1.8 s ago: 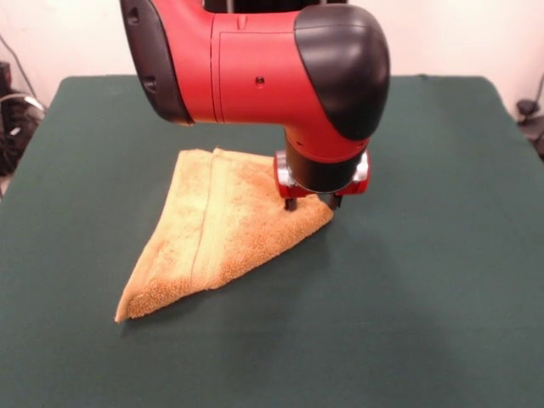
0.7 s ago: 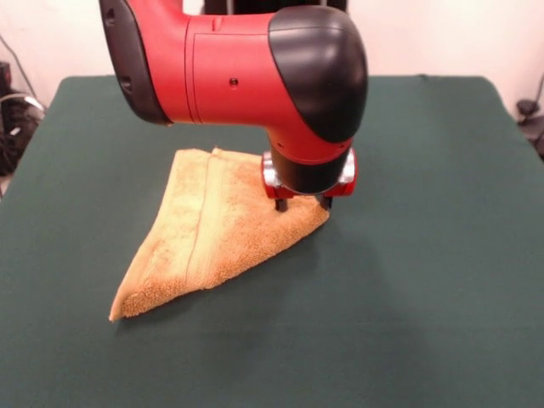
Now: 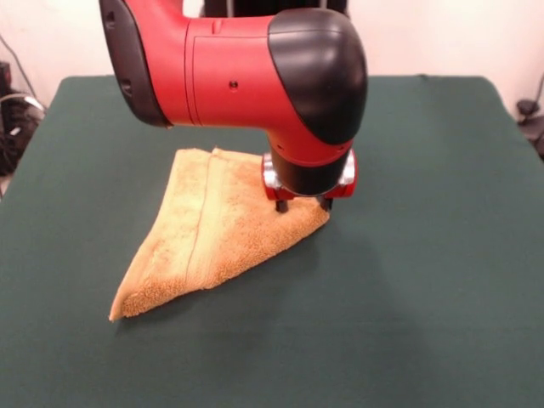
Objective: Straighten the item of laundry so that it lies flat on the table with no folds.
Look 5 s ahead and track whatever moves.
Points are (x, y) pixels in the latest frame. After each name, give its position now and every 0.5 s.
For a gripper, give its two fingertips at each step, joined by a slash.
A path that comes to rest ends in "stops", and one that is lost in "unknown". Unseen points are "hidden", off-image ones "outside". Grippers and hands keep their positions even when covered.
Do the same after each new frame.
gripper: (319, 210)/(288, 210) (320, 211)/(288, 212) (320, 211)/(288, 211) (320, 211)/(288, 211) (309, 211)/(297, 211) (302, 211)/(301, 211) (302, 211)/(301, 211) (302, 211)/(301, 211) (302, 211)/(301, 211) (298, 203)/(298, 203) (293, 190)/(292, 190)

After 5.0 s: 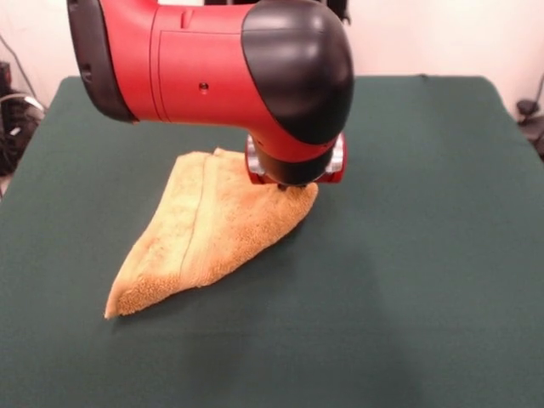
orange towel: (210, 223) (205, 220) (206, 220) (224, 215) (231, 214) (231, 210) (230, 209) (231, 197) (232, 190) (239, 229) (247, 276)
gripper: (293, 190)/(293, 190) (284, 173)/(284, 173) (267, 158)/(266, 158) (248, 140)/(247, 140) (235, 117)/(234, 117) (230, 107)/(229, 107) (229, 105)/(228, 105) (231, 96)/(230, 96) (230, 77)/(230, 77) (241, 78)/(219, 75) (258, 64)/(209, 59)

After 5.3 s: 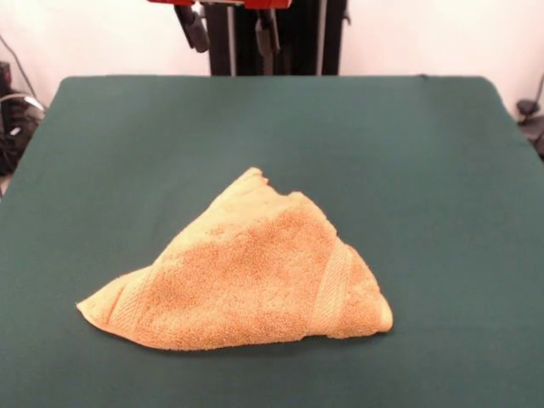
gripper: (260, 52)/(210, 48) (253, 74)/(204, 69) (253, 160)/(211, 156) (276, 212)/(240, 208) (279, 210)/(243, 206) (274, 216)/(236, 212) (276, 214)/(238, 211) (277, 217)/(240, 213) (273, 227)/(237, 224) (265, 240)/(231, 236) (269, 253)/(235, 250)

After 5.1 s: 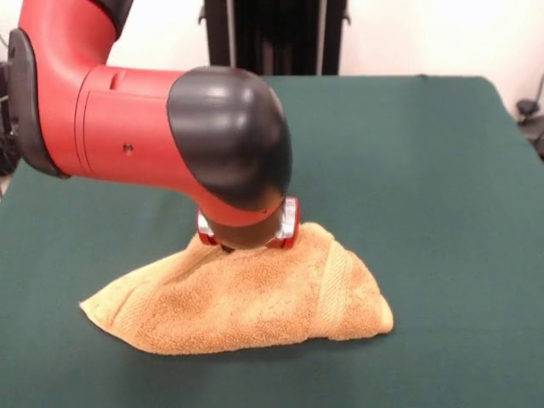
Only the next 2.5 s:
orange towel: (247, 287) (247, 274) (246, 259) (245, 253) stops
gripper: (268, 252)/(235, 249) (269, 233)/(236, 232) (263, 173)/(233, 173) (254, 151)/(225, 151) (244, 131)/(215, 131) (235, 103)/(202, 102)

